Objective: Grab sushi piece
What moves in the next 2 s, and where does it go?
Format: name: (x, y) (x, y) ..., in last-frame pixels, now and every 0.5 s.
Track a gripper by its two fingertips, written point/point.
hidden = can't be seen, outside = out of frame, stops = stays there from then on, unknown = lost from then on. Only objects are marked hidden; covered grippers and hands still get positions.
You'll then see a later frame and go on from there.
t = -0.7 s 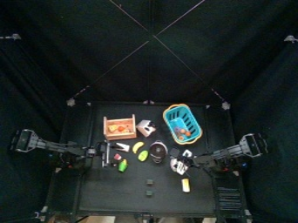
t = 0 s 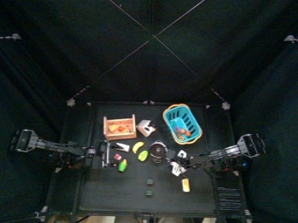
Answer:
right gripper: (170, 156)/(166, 168) (160, 166)/(157, 178) (155, 174)/(153, 188) stops

